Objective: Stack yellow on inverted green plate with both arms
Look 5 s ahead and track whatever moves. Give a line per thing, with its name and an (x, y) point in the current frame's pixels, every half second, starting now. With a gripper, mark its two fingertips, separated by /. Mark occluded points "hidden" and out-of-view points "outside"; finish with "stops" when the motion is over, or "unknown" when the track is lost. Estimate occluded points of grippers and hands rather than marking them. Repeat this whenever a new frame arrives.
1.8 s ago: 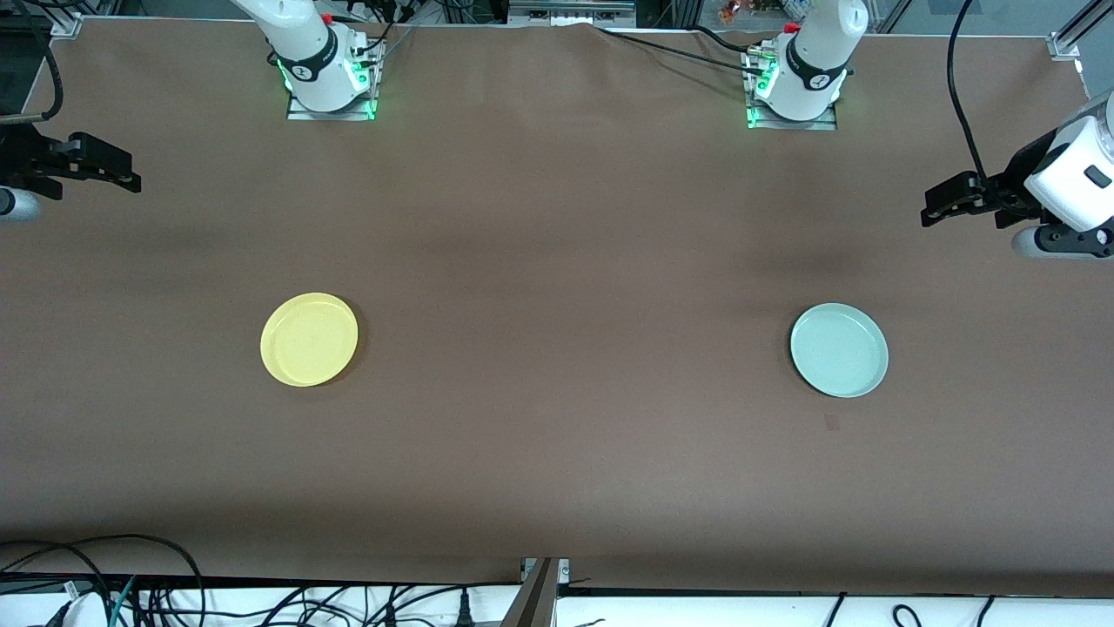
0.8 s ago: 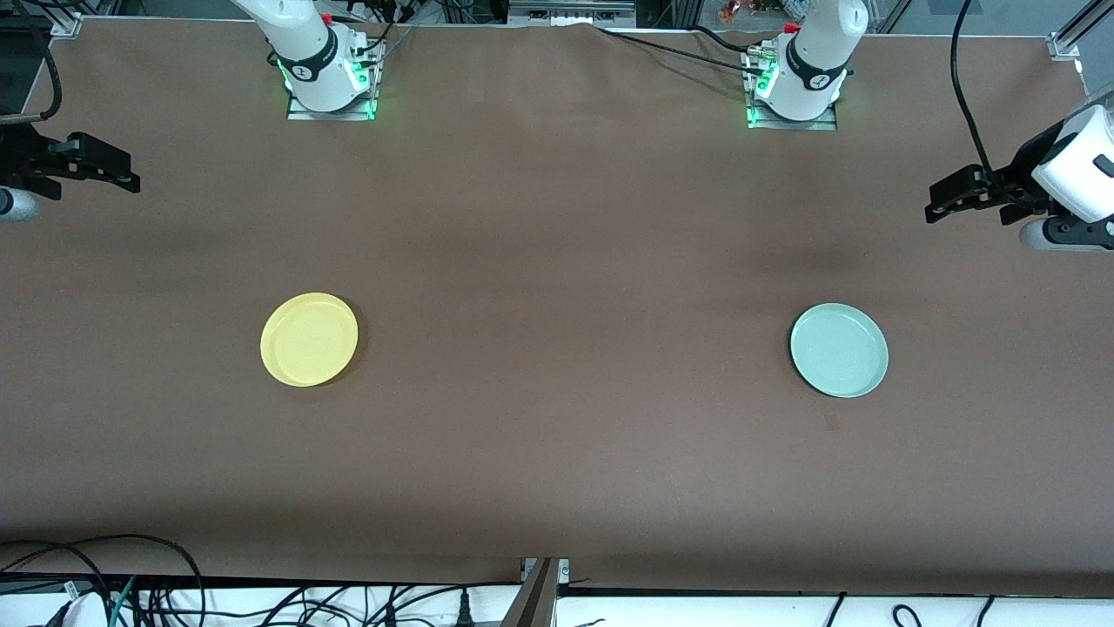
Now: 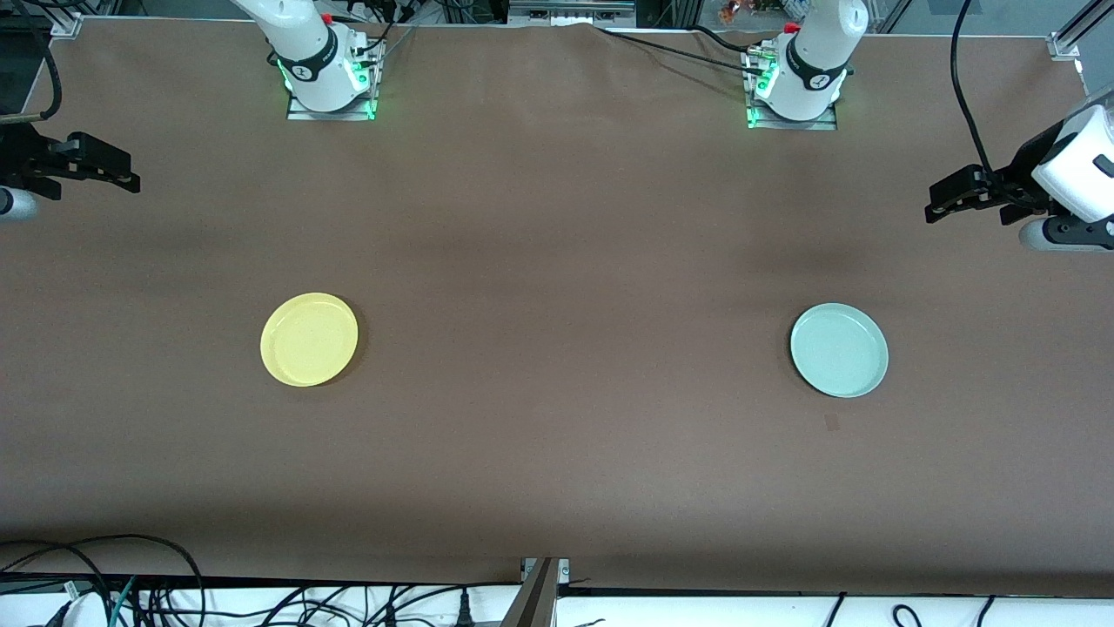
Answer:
robot's left gripper: (929, 215)/(998, 218) (928, 215)/(997, 218) (926, 215)/(996, 218) (920, 214)/(990, 218) (922, 216)/(992, 219) (922, 218)/(992, 221) (920, 225)/(990, 228) (881, 273)/(941, 275) (881, 288)/(939, 289) (873, 294)/(927, 294) (872, 296)/(921, 300)

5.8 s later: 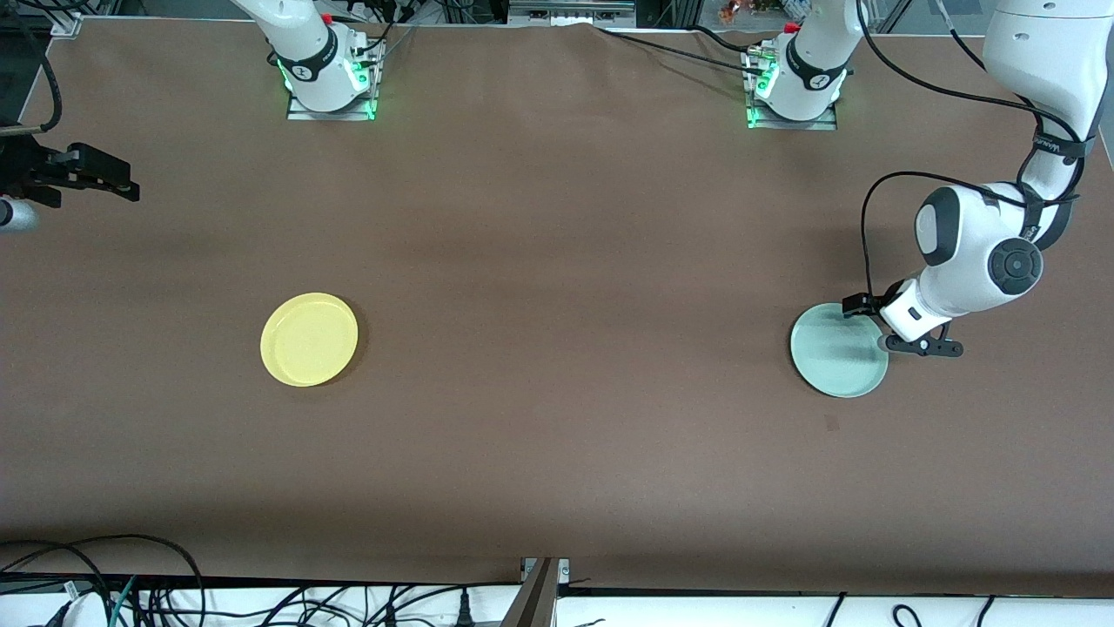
pale green plate: (839, 350) (839, 350) (839, 350) (839, 350) (829, 331) (829, 331) (822, 321) (773, 304) (717, 292) (681, 293) (645, 308)
robot's left gripper: (846, 314)/(892, 319) (845, 314)/(890, 320) (851, 332)/(896, 337) (858, 336)/(890, 341) (871, 340)/(873, 340) (877, 337)/(878, 338) (880, 327)/(882, 328) (821, 308)/(823, 309) (767, 287)/(769, 287) (699, 264)/(701, 264) (648, 270)/(649, 270)
robot's right gripper: (61, 200)/(133, 194) (73, 217)/(143, 211) (111, 264)/(175, 259) (153, 310)/(210, 306) (196, 331)/(244, 331) (218, 336)/(263, 337) (239, 337)/(281, 341) (246, 338)/(287, 343) stops

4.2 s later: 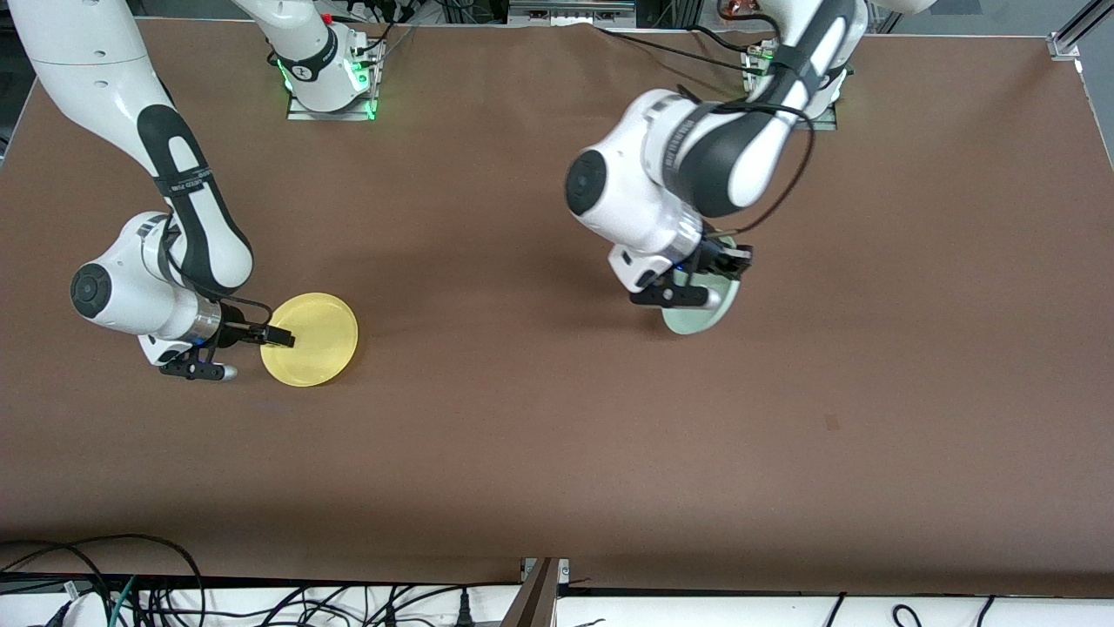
yellow plate: (310, 340) (312, 340) (315, 340) (315, 341) (312, 344) (304, 341) (304, 338) (329, 330) stops
pale green plate: (700, 286) (663, 300) (627, 315) (601, 326) (592, 332) (579, 327) (558, 310) (530, 301) (509, 301) (536, 326) (559, 348)
robot's left gripper: (735, 273)/(737, 273) (669, 262)/(670, 261) (633, 278)/(634, 278) (605, 307)/(606, 307) (595, 310)/(596, 310) (583, 306)/(585, 304) (560, 281)/(575, 277) (506, 278)/(546, 282) (470, 286)/(514, 296) (495, 297)/(532, 309) (521, 338)/(550, 361)
robot's right gripper: (251, 338)/(290, 343) (251, 334)/(287, 337) (265, 334)/(283, 335) (275, 334)/(275, 334) (268, 342)/(269, 342) (258, 340)/(258, 340) (251, 341)/(252, 341) (280, 335)/(281, 334) stops

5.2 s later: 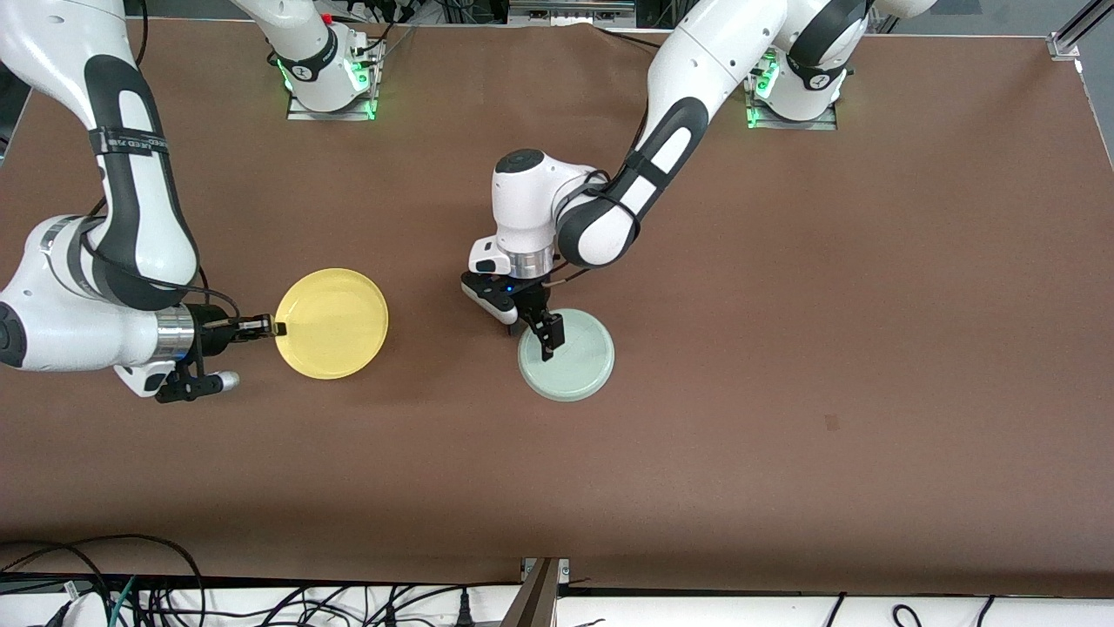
yellow plate: (332, 324) (373, 326) (444, 332) (515, 338) (552, 338) (560, 338) (564, 339) stops
robot's left gripper: (513, 331)/(545, 355) (527, 330)/(575, 347) (615, 323)/(674, 330) (717, 274)/(786, 281) (825, 224)/(899, 236) (901, 196)/(975, 207) (873, 215)/(940, 224) (911, 207)/(982, 213) (920, 199)/(993, 205) (907, 209)/(977, 216) (906, 212)/(977, 219)
robot's right gripper: (282, 329)/(283, 329) (321, 333)/(322, 333) (393, 335)/(393, 335) (474, 335)/(475, 335) (512, 331)/(513, 332) (515, 330)/(516, 331) (520, 331)/(520, 331) (521, 332)/(529, 333) (467, 347)/(509, 353) (332, 335)/(385, 333) (196, 305)/(259, 296)

